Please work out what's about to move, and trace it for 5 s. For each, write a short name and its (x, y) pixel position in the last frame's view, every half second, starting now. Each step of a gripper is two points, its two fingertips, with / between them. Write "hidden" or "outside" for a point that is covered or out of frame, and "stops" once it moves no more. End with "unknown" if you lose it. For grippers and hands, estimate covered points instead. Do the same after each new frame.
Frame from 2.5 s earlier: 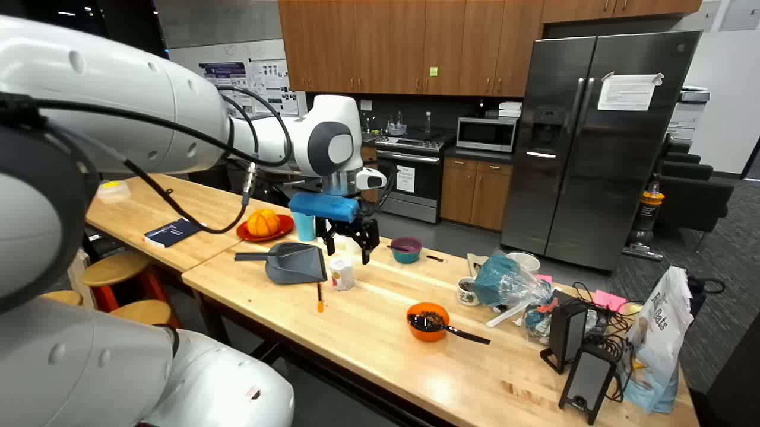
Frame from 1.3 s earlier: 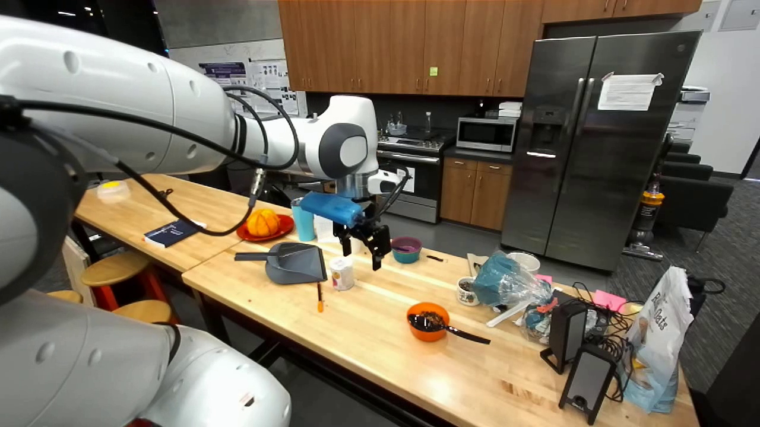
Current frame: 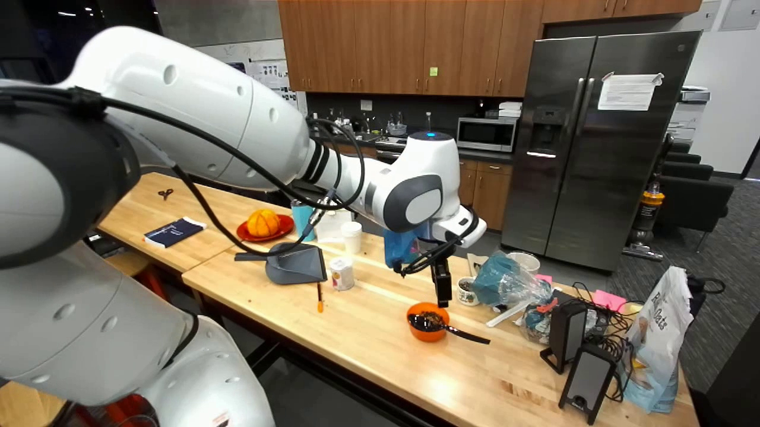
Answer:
gripper: (443, 305)/(436, 277) (481, 347)/(470, 315) (489, 352)/(473, 319) (486, 350)/(470, 317) (419, 297)/(418, 269) (410, 291)/(411, 264) (409, 290)/(410, 263) (411, 293)/(412, 266) (427, 305)/(431, 275) (430, 306)/(441, 278) (432, 315)/(445, 288)

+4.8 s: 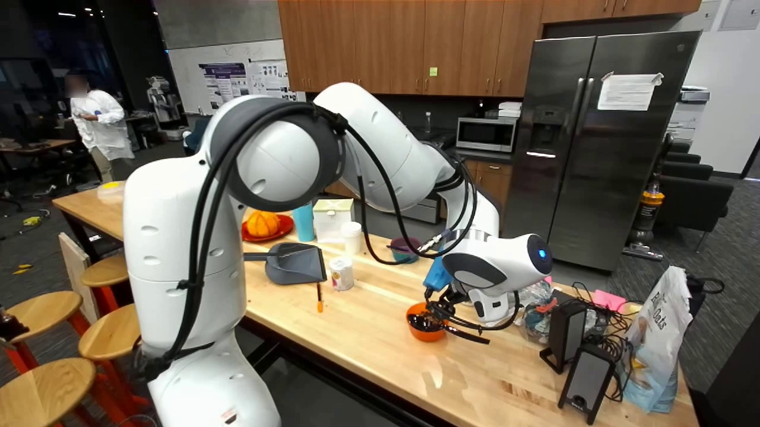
black serving spoon: (444, 327) (444, 327) (444, 327) (444, 327) (444, 327) (444, 327) (444, 327) (445, 326) (447, 326) (450, 323) (460, 313)
gripper: (430, 310)/(442, 283) (437, 320)/(452, 295) (433, 325)/(451, 302) (439, 326)/(455, 304) (441, 331)/(457, 309) (441, 335)/(456, 314) (442, 334)/(455, 317) (444, 331)/(448, 326) (445, 330)/(449, 325) (449, 325)/(452, 320) (458, 311)/(461, 305)

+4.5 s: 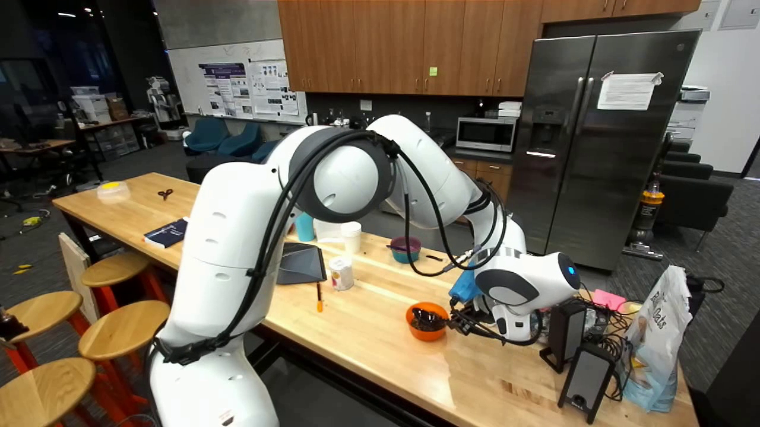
black serving spoon: (449, 324) (460, 314) (470, 303) (474, 299) (462, 305) (456, 297) (457, 293) (453, 296) (450, 303) (442, 309) (436, 311)
gripper: (449, 326)/(452, 321) (457, 312)/(460, 306) (479, 300)/(480, 293) (478, 302)/(479, 296) (467, 308)/(467, 301) (460, 300)/(460, 294) (462, 292)/(461, 287) (458, 294)/(457, 289) (456, 300)/(455, 295) (451, 309)/(450, 303) (444, 317)/(443, 312)

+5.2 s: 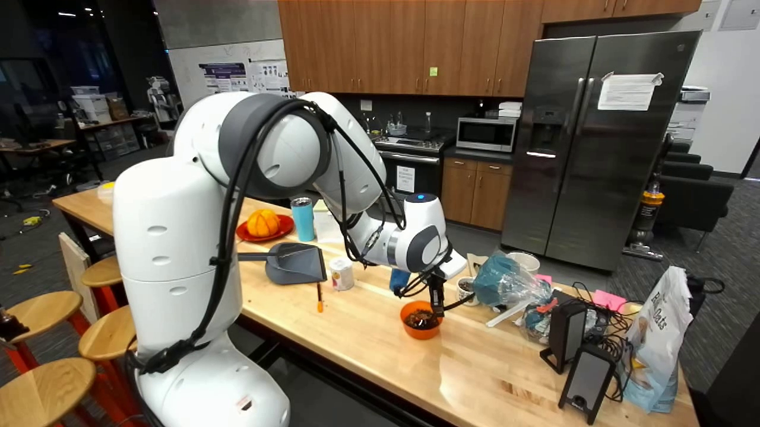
black serving spoon: (433, 312) (428, 307) (425, 297) (425, 304) (429, 310) (430, 303) (429, 293) (427, 276) (430, 259) (433, 243) (440, 229)
gripper: (441, 316)/(441, 310) (433, 308)/(433, 302) (430, 299)/(430, 292) (429, 305)/(429, 298) (432, 313)/(433, 307) (435, 306)/(436, 300) (432, 296)/(433, 290) (431, 280)/(432, 274) (433, 262)/(434, 256) (438, 247)/(440, 241) (446, 231)/(447, 226)

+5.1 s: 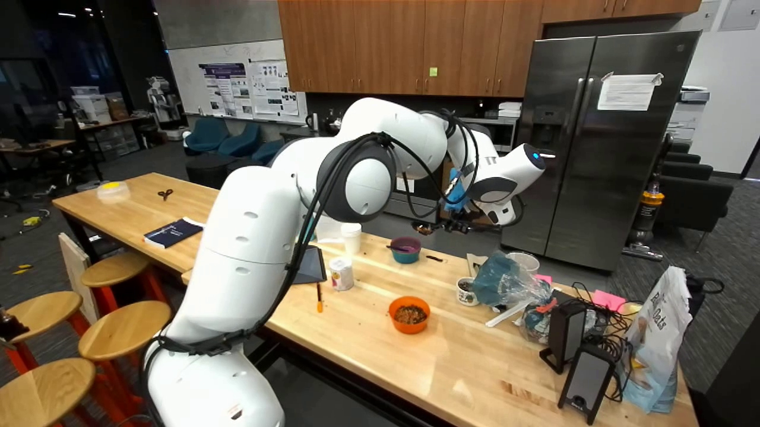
black serving spoon: (441, 228) (438, 236) (436, 244) (424, 256) (413, 267) (410, 274) (413, 278) (426, 272) (429, 273) (430, 277) (431, 282)
gripper: (447, 231)/(447, 226) (445, 238)/(445, 233) (443, 246)/(443, 241) (429, 259)/(430, 254) (417, 272)/(418, 267) (411, 277)/(412, 272) (418, 282)/(419, 277) (431, 276)/(433, 270) (433, 277)/(434, 271) (434, 286)/(435, 280) (434, 288)/(436, 282)

